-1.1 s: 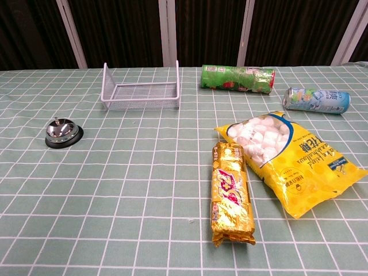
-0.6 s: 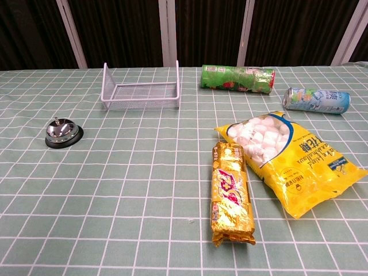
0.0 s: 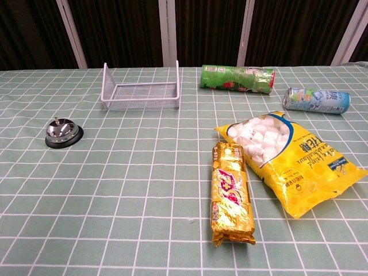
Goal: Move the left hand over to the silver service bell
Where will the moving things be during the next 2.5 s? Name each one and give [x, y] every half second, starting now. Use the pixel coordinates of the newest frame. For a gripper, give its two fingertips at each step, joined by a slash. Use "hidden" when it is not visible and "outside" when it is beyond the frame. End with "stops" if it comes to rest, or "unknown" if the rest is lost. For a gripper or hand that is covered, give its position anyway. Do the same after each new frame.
robot gripper with orange fingertips: outside outside [46, 99]/[15, 135] [63, 113]/[35, 145] [66, 118]/[37, 153] [65, 69]/[39, 120]

